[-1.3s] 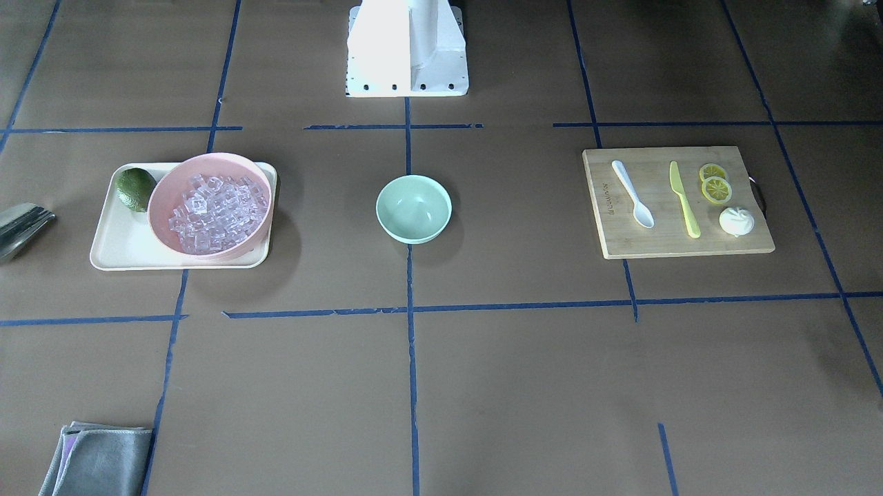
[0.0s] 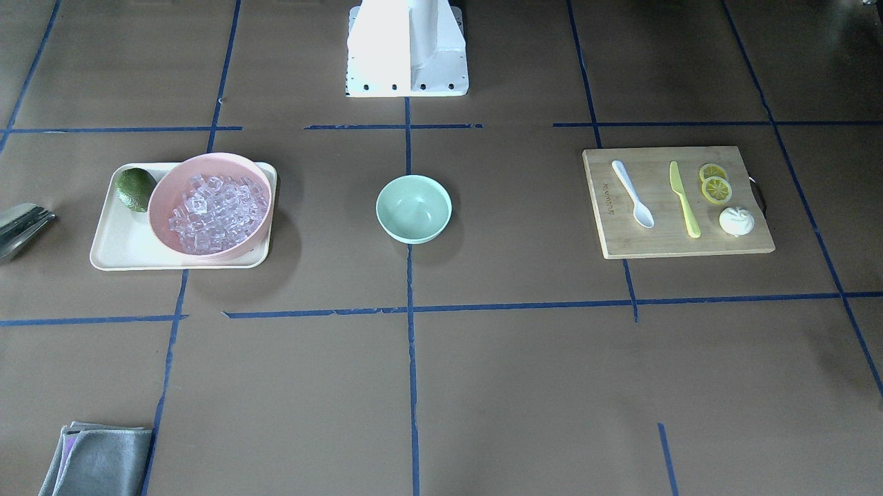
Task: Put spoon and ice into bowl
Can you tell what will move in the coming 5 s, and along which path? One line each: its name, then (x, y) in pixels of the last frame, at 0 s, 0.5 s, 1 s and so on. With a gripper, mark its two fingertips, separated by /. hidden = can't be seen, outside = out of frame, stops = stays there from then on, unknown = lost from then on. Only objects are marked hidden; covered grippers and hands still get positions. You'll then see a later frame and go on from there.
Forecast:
clear ice cube: (196, 204) (196, 204) (196, 204) (196, 204) (197, 203) (199, 203) (208, 201) (219, 200) (295, 188) (362, 185) (401, 195)
robot's left gripper: outside outside outside outside outside outside outside outside outside/(855, 138) (820, 166)/(777, 158) (718, 181)/(678, 184)
robot's right gripper: outside (47, 156)/outside (166, 179)/(114, 183) (218, 192)/(170, 195) (220, 200)/(181, 202) (222, 206)/(191, 207) (214, 210)/(201, 210) (228, 205)/(215, 206) (304, 190)/(292, 191) (393, 182)/(382, 182) (423, 195)/(411, 195)

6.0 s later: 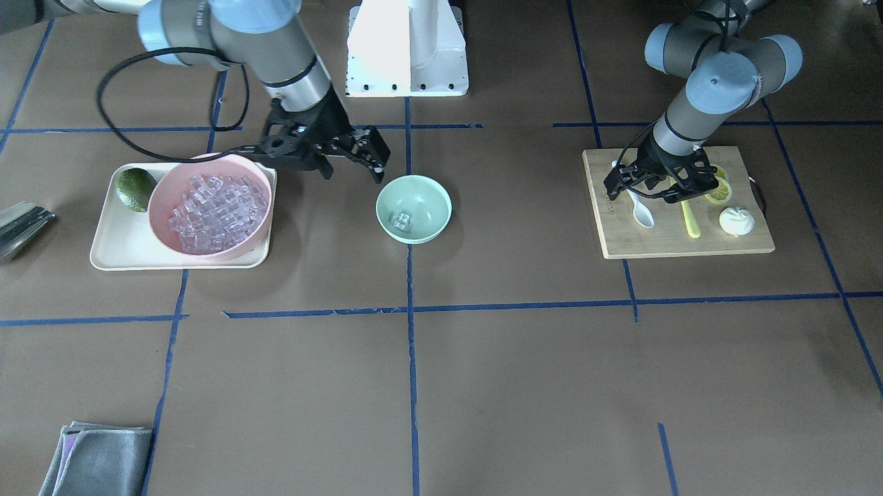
white plastic spoon: (633, 196) (632, 197) (601, 196) (546, 195) (485, 194) (417, 194) stops
robot's left gripper: (648, 188)/(611, 198) (637, 190)/(619, 195) (628, 192)/(620, 194) (594, 187)/(586, 188) (473, 186)/(465, 185) (417, 190)/(408, 189) (431, 192)/(404, 189) (535, 183)/(491, 177) (667, 174)/(625, 163) (841, 193)/(791, 178) outside
robot's right gripper: (368, 178)/(320, 176) (332, 176)/(284, 174) (329, 177)/(281, 175) (313, 172)/(266, 170) (255, 162)/(207, 161) (243, 159)/(195, 159) (228, 161)/(179, 160) (112, 159)/(61, 161) outside outside outside

